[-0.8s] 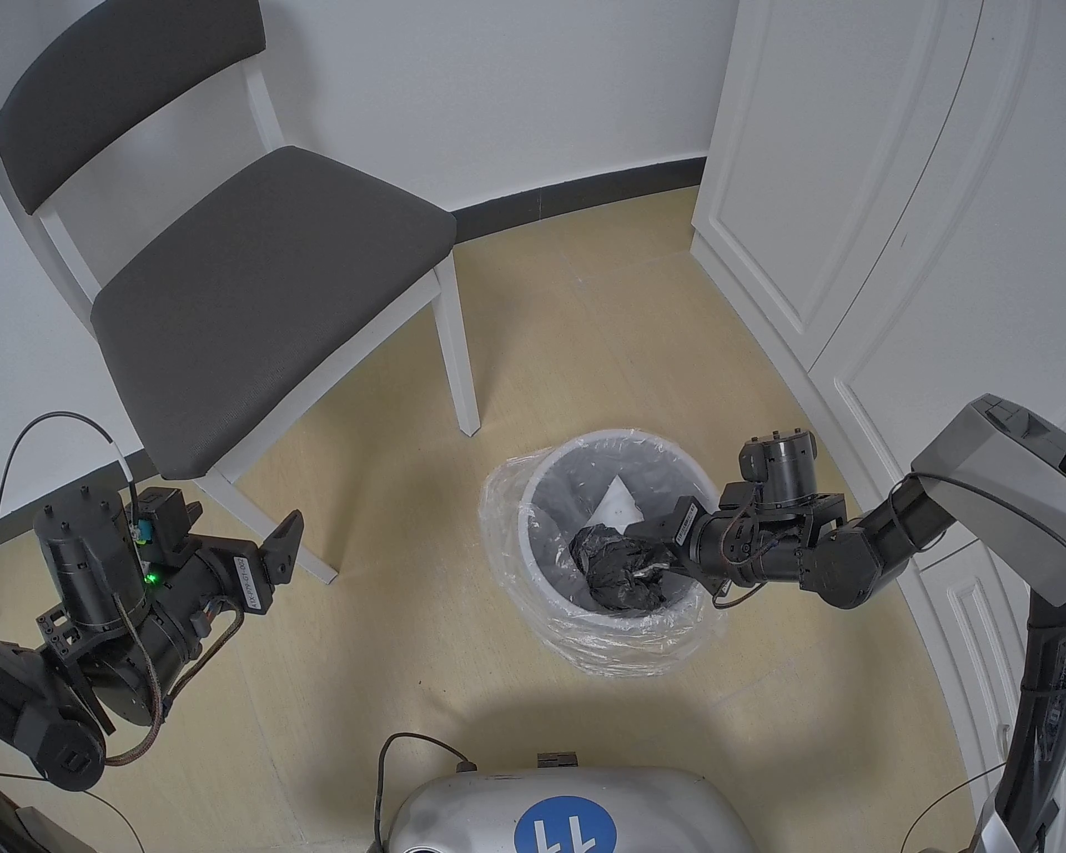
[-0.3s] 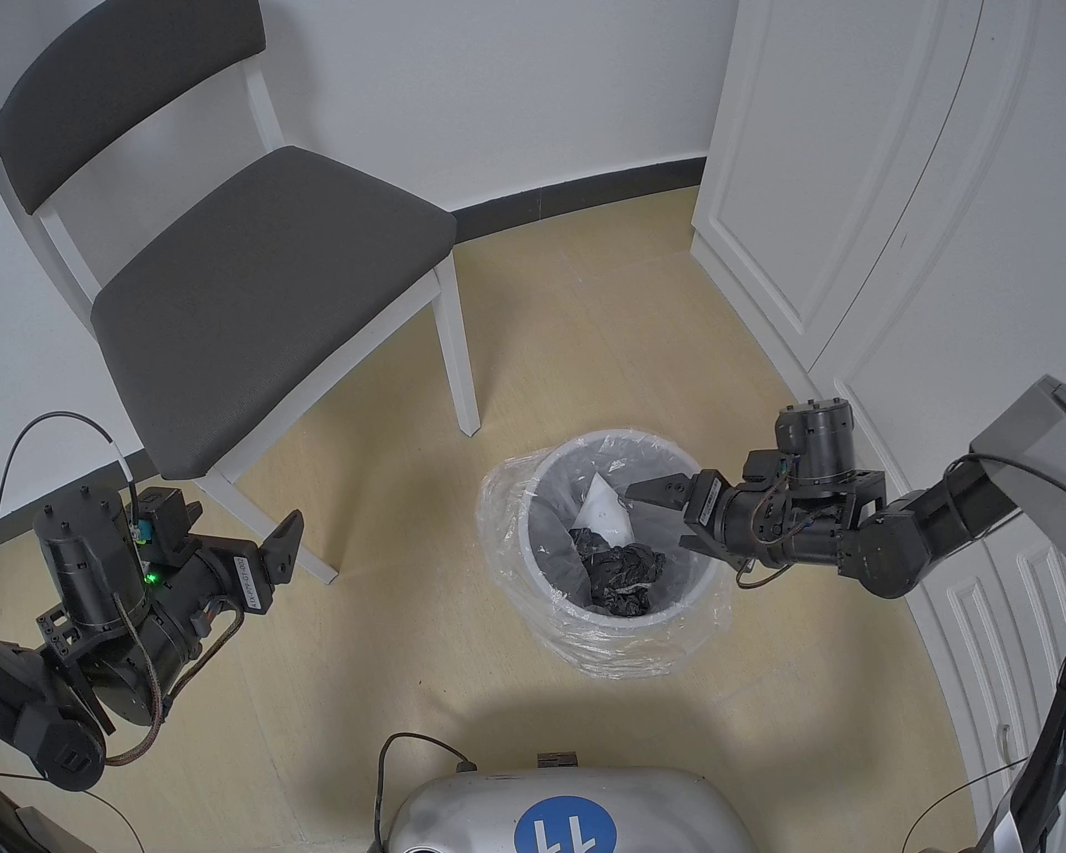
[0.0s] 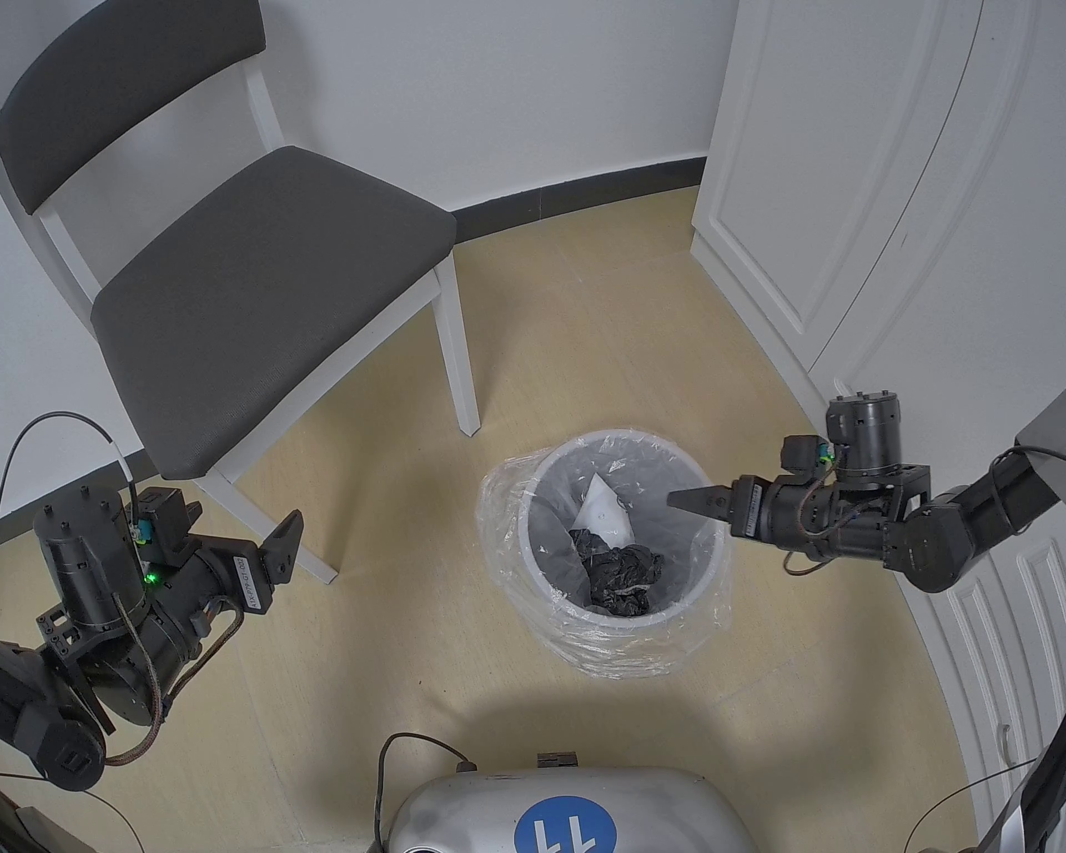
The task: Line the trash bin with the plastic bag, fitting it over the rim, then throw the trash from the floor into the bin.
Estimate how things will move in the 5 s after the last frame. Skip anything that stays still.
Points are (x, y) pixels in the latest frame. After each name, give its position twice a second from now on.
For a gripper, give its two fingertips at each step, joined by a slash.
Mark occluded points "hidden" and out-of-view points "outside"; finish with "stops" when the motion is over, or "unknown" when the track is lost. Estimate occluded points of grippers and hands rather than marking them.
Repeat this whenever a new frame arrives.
robot's left gripper: (201, 511)/(297, 519) (202, 513)/(297, 521) (203, 514)/(298, 522) (203, 515)/(298, 523) (213, 527)/(308, 539) (228, 539)/(324, 555) (224, 522)/(324, 538) (160, 447)/(257, 449) (53, 310)/(132, 281) outside/(68, 278) outside/(12, 312)
robot's right gripper: (673, 501)/(731, 518) (784, 578)/(833, 534) (752, 571)/(802, 555) (710, 595)/(758, 585) (703, 594)/(747, 594) (716, 596)/(759, 601) (762, 556)/(807, 561) (875, 481)/(923, 489) (978, 387)/(1021, 403) (1021, 365)/(1060, 371) (1052, 401)/outside

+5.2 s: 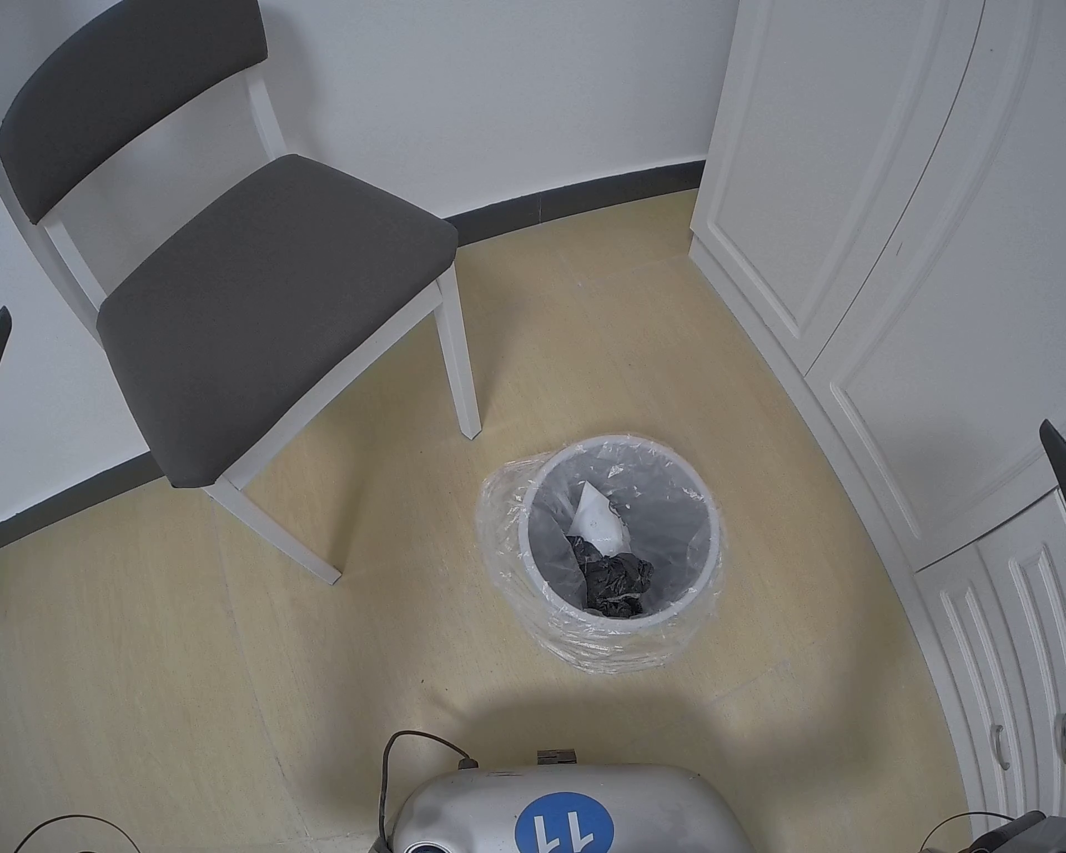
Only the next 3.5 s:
robot's left gripper: outside/(7, 318) outside outside outside outside/(42, 690) (44, 713)/(118, 749) stops
robot's right gripper: (1048, 427)/outside (1060, 540)/outside outside outside outside outside (1025, 694)/outside (988, 731)/(1046, 691)

